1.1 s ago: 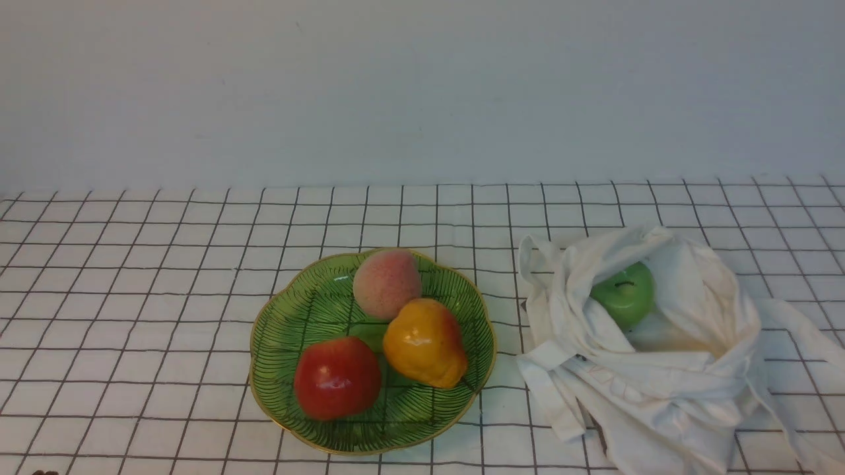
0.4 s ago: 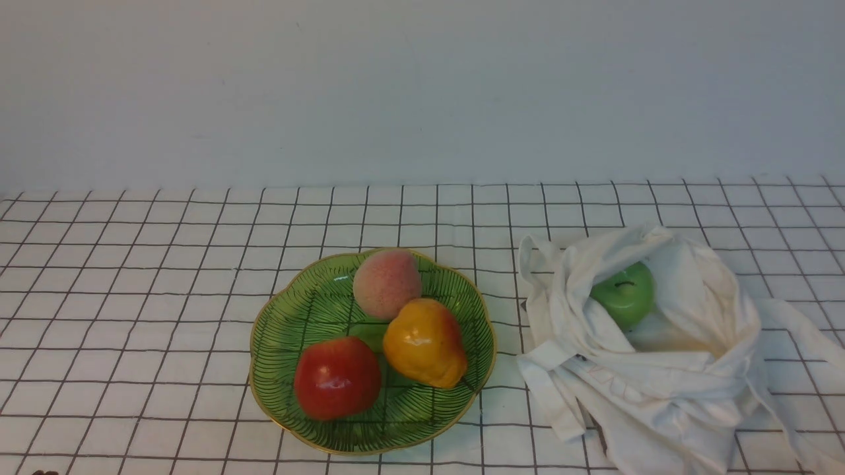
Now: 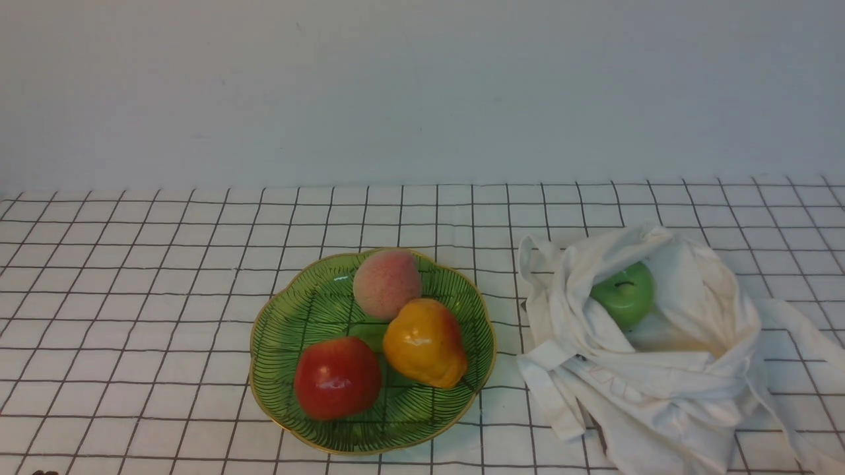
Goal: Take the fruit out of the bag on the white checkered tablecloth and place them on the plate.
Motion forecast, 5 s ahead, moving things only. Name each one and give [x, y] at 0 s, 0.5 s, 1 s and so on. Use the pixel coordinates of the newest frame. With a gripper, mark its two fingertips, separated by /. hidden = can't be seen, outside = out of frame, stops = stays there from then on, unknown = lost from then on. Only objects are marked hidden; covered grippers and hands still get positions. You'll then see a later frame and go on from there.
green apple: [622, 294] [622, 294] [622, 294] [622, 294] [620, 293] [630, 288] [671, 275] [603, 233] [497, 310] [389, 395] [382, 401]
red apple: [338, 379] [338, 379] [338, 379] [338, 379] [338, 379] [338, 379] [338, 379] [338, 379] [331, 341] [324, 301] [322, 302]
yellow pear: [425, 343] [425, 343] [425, 343] [425, 343] [425, 343] [425, 343] [425, 343] [425, 343] [433, 342] [440, 342] [445, 343]
robot's right gripper: outside outside outside [707, 279]/[718, 277] [621, 289]/[672, 285] [604, 290]/[645, 291] [662, 288]/[710, 281] [634, 242]/[685, 232] [373, 388]/[413, 356] [363, 385]/[418, 351] [450, 240]/[485, 216]

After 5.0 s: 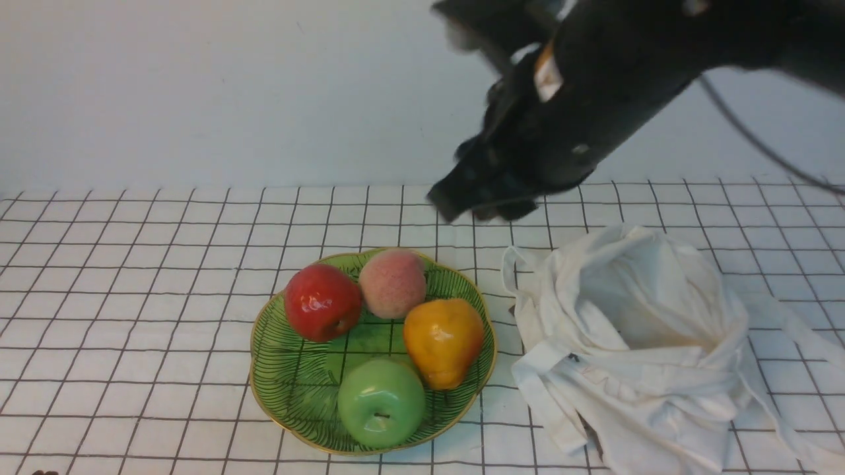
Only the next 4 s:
robot's right gripper: [471, 212]/[500, 193] outside outside outside outside outside stops

